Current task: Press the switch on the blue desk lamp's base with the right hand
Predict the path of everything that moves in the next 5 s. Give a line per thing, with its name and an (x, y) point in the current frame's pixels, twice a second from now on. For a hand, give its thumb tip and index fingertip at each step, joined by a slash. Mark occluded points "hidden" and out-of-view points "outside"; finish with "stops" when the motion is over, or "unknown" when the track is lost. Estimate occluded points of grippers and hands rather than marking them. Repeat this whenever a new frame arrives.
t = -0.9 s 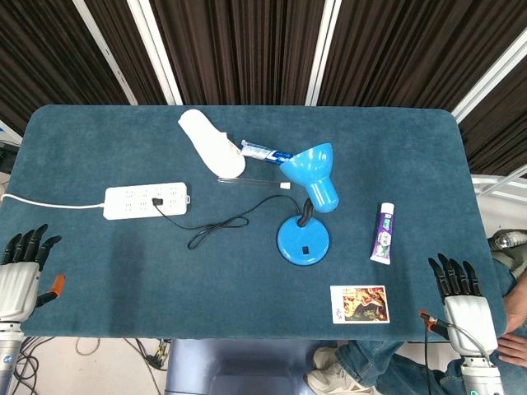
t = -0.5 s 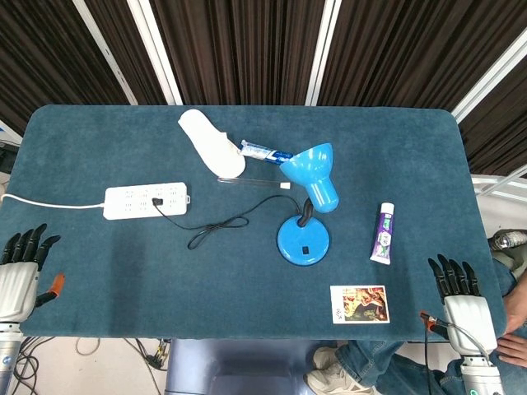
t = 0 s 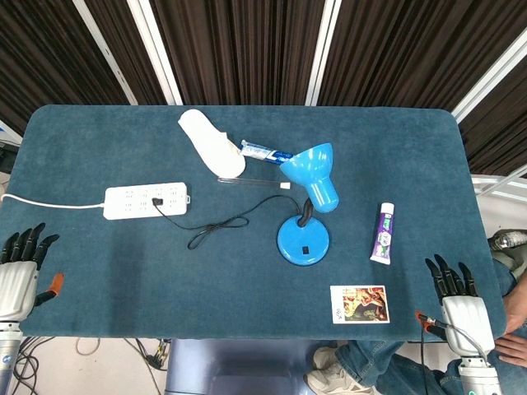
right robot hand: (417, 313)/(427, 259) (382, 304)/(381, 251) (343, 286)/(334, 243) (322, 286)/(310, 248) (319, 286)/(306, 249) (318, 288)/(305, 249) (320, 291)/(305, 251) (323, 285)/(313, 244) (358, 291)/(354, 241) (401, 308)/(403, 252) (422, 318)/(427, 263)

